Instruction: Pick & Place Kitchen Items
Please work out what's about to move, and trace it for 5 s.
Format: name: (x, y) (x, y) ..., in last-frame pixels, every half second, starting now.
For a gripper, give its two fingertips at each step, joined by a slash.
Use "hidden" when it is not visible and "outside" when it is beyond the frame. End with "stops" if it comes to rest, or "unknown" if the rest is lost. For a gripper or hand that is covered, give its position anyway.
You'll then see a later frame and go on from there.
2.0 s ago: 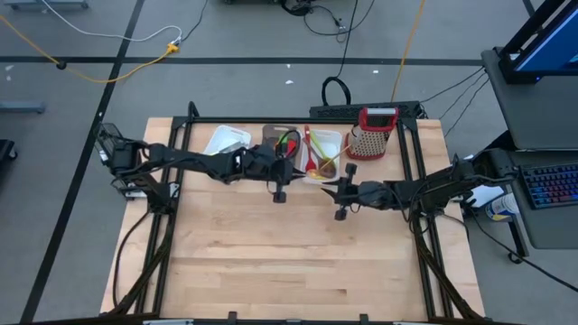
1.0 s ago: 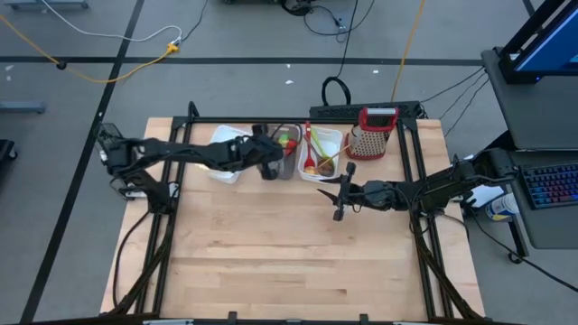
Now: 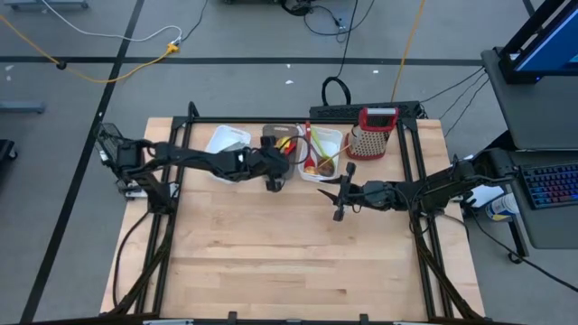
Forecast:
robot's left gripper: (287, 154)/(288, 163) (282, 160)/(282, 170) (260, 180)/(257, 191) (235, 186)/(232, 197) (223, 189)/(221, 200) stops
robot's right gripper: (318, 188)/(319, 181) (317, 189)/(319, 182) (324, 190)/(326, 180) (348, 190)/(349, 181) (367, 194)/(366, 186) (373, 194)/(372, 186) (372, 195)/(372, 187) (370, 201)/(369, 194) stops

